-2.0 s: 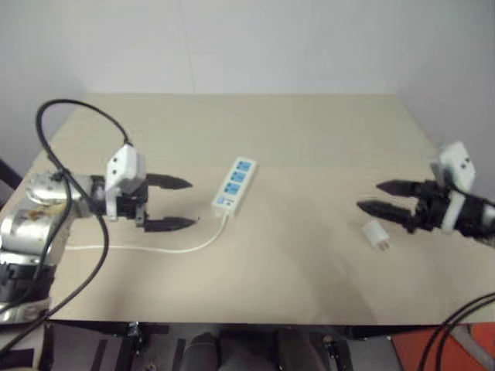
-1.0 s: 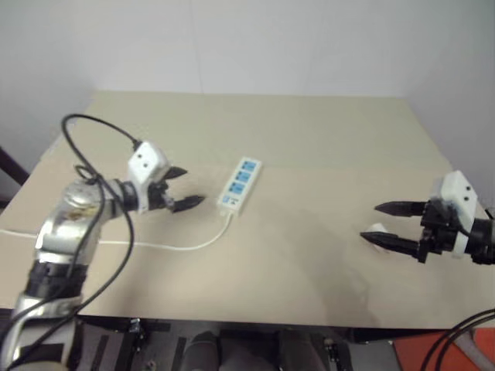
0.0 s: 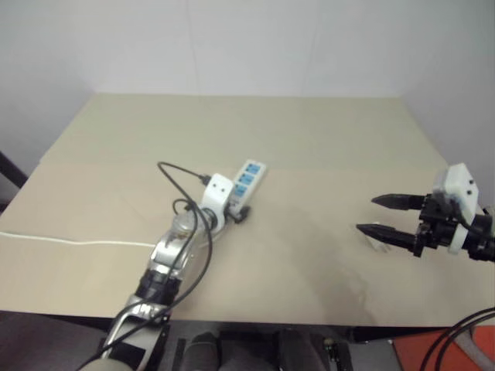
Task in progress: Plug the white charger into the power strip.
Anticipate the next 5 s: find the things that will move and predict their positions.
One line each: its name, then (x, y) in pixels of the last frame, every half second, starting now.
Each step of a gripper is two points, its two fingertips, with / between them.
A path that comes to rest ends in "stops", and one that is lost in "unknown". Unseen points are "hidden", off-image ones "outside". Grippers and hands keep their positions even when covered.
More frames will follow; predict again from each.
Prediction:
white power strip with blue sockets: (243, 188) (245, 196) (247, 205) (246, 248) (261, 243) (265, 242) stops
white charger: (378, 237) (377, 236) (376, 236) (379, 237) (382, 238) (382, 238) (382, 237) (370, 206) (285, 192) (244, 226) (245, 220)
left gripper: (225, 199)/(250, 208) (223, 205)/(247, 218) (219, 207)/(241, 226) (220, 230)/(221, 262) (234, 227)/(237, 259) (237, 228)/(241, 260) (237, 230)/(242, 260) (237, 229)/(241, 260) (236, 227)/(241, 259) (237, 224)/(242, 255) (237, 224)/(242, 255)
right gripper: (370, 200)/(356, 226) (369, 199)/(354, 224) (368, 196)/(353, 221) (381, 193)/(360, 209) (377, 199)/(374, 204) (372, 219)/(368, 225) (370, 230)/(366, 237) (358, 199)/(353, 205) (278, 184)/(272, 194) (239, 218)/(234, 229) (239, 213)/(234, 223)

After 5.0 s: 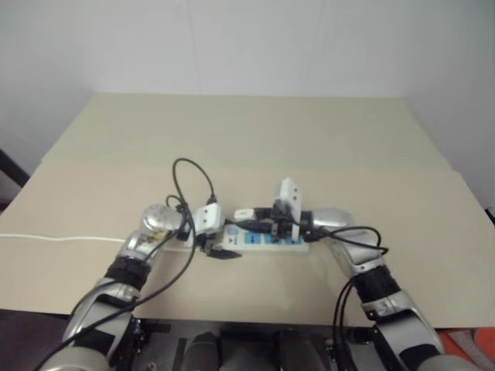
white power strip with blue sockets: (266, 239) (266, 239) (267, 242) (268, 244) (269, 247) (270, 247) (271, 249) (268, 250) (265, 249) (261, 247) (262, 243)
white charger: (245, 220) (248, 223) (251, 226) (254, 230) (256, 233) (259, 235) (259, 237) (256, 237) (253, 236) (249, 234) (249, 229)
left gripper: (237, 224)/(242, 255) (239, 225)/(244, 256) (239, 227)/(244, 259) (240, 229)/(244, 261) (240, 231)/(244, 264) (242, 232)/(246, 265) (242, 234)/(246, 266) (240, 234)/(244, 267) (237, 234)/(242, 266) (235, 232)/(238, 264) (230, 225)/(231, 258)
right gripper: (239, 213)/(234, 223) (243, 214)/(237, 226) (246, 218)/(240, 231) (249, 221)/(244, 236) (251, 224)/(246, 240) (253, 225)/(248, 239) (254, 227)/(249, 241) (253, 227)/(248, 243) (257, 225)/(254, 244) (278, 219)/(273, 245) (313, 214)/(306, 240)

